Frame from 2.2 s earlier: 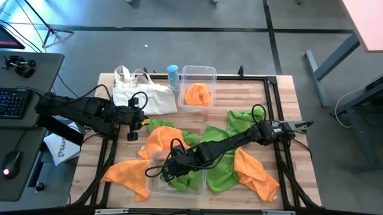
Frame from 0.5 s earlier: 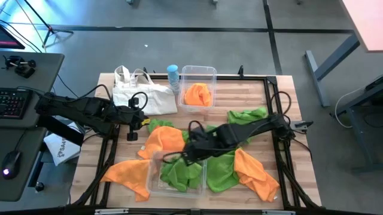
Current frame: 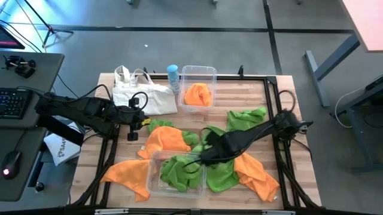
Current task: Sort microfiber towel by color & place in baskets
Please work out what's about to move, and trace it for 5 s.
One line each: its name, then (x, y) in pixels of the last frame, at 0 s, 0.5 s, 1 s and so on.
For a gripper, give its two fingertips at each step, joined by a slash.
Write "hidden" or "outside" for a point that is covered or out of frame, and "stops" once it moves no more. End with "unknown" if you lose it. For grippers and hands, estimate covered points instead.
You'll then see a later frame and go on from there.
orange microfiber towel: (163, 142) (163, 142) (163, 142) (163, 142) (163, 142) (164, 141) (166, 122) (172, 102) (183, 88) (192, 78) (196, 86)
robot's left gripper: (150, 119)/(149, 123) (151, 117)/(151, 121) (157, 121)/(159, 124) (159, 131)/(162, 132) (154, 137)/(158, 138) (155, 133)/(155, 133) (157, 107)/(157, 107) (163, 71)/(163, 71) (184, 51)/(184, 51) (195, 54)/(195, 54) (198, 74)/(198, 74)
robot's right gripper: (219, 150)/(223, 147) (239, 131)/(242, 128) (245, 124)/(249, 121) (245, 126)/(248, 123) (243, 126)/(247, 123) (243, 126)/(246, 123) (242, 124)/(245, 121) (239, 124)/(243, 121) (239, 122)/(242, 119) (238, 120)/(242, 118) (239, 118)/(242, 116)

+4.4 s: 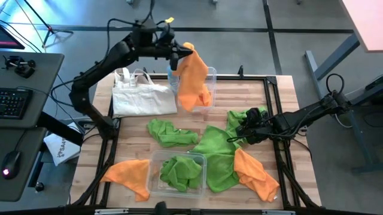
orange microfiber towel: (191, 76) (195, 84) (198, 91) stops
robot's left gripper: (192, 52)/(192, 52) (198, 71)/(198, 71) (196, 84)/(196, 84) (199, 90)/(199, 90) (198, 82)/(198, 86) (188, 80)/(189, 84) (168, 99)/(170, 102) (164, 103)/(166, 107) (164, 105)/(166, 108) (159, 114)/(161, 118) (150, 122)/(151, 126)
robot's right gripper: (239, 121)/(242, 119) (239, 118)/(242, 116) (239, 117)/(242, 116) (238, 118)/(242, 116) (238, 118)/(241, 116) (237, 119)/(241, 117) (231, 128)/(235, 125) (225, 151)/(225, 144) (222, 159)/(221, 153) (222, 151)/(222, 151) (227, 141)/(227, 141)

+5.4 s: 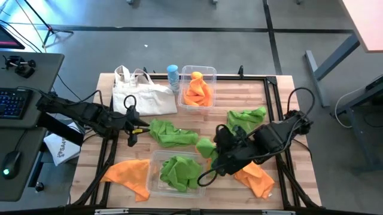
green microfiber towel: (211, 153) (198, 153) (188, 158) (175, 164) (175, 169) (177, 171) stops
robot's left gripper: (149, 126)/(150, 130) (149, 130)/(149, 134) (149, 130)/(149, 134) (149, 130)/(149, 134) (148, 134)/(148, 138) stops
robot's right gripper: (216, 149)/(216, 149) (200, 147)/(200, 147) (185, 148)/(185, 148) (176, 166)/(176, 166) (172, 167)/(172, 167) (178, 173)/(178, 173) (173, 178)/(173, 178) (171, 176)/(171, 176) (168, 179)/(171, 180) (164, 177)/(170, 178) (191, 159)/(197, 157)

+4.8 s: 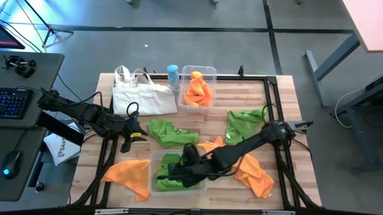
orange microfiber towel: (131, 176) (131, 176) (131, 176) (131, 176) (131, 176) (131, 176) (129, 183) (129, 179) (135, 150) (150, 127) (169, 111)
robot's left gripper: (148, 136)/(147, 140) (149, 133)/(149, 137) (140, 141)/(140, 143) (140, 147)/(140, 149) (138, 148)/(139, 153) (137, 159)/(137, 163) (135, 171)/(135, 172) (129, 167)/(129, 167) (130, 143)/(130, 143) (135, 116)/(135, 116) (158, 91)/(158, 91)
robot's right gripper: (173, 171)/(179, 171) (207, 150)/(212, 147) (228, 147)/(233, 143) (230, 146)/(234, 143) (229, 146)/(233, 144) (229, 146)/(233, 143) (229, 146)/(233, 142) (229, 146)/(233, 142) (228, 144)/(232, 141) (228, 139)/(232, 137) (230, 137)/(231, 136)

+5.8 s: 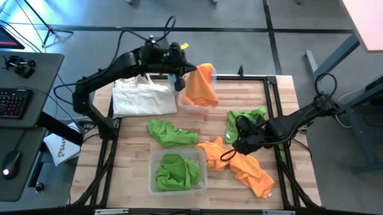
robot's left gripper: (195, 67)/(195, 67) (189, 67)/(189, 67) (193, 83)/(193, 83) (198, 90)/(198, 90) (200, 87)/(199, 88) (197, 79)/(197, 83) (189, 88)/(189, 92) (175, 102)/(175, 106) (166, 109)/(168, 113) stops
robot's right gripper: (238, 131)/(238, 131) (242, 129)/(242, 129) (239, 129)/(239, 129) (239, 129)/(239, 129) (240, 128)/(240, 128) (239, 126)/(239, 126) (233, 130)/(233, 130) (238, 127)/(238, 127) (247, 129)/(247, 129) (247, 130)/(247, 130) (242, 138)/(242, 134)

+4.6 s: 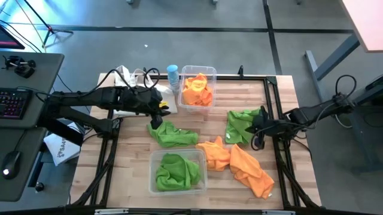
orange microfiber towel: (215, 153) (215, 153) (215, 153) (215, 153) (217, 154) (221, 127) (211, 100) (201, 86) (198, 87) (197, 88) (197, 90)
robot's left gripper: (169, 108)/(170, 112) (169, 108)/(170, 112) (169, 108)/(170, 112) (169, 108)/(170, 112) (169, 108)/(170, 112) (169, 107)/(169, 112) (160, 108)/(161, 113) (159, 112)/(160, 117) (163, 107)/(164, 111) stops
robot's right gripper: (246, 130)/(246, 130) (238, 140)/(239, 134) (221, 153)/(221, 145) (215, 158)/(214, 150) (218, 156)/(218, 156) (227, 130)/(227, 130) (218, 102)/(218, 102) (203, 85)/(203, 84) (197, 88)/(197, 88) (196, 99)/(196, 98) (196, 93)/(198, 88)

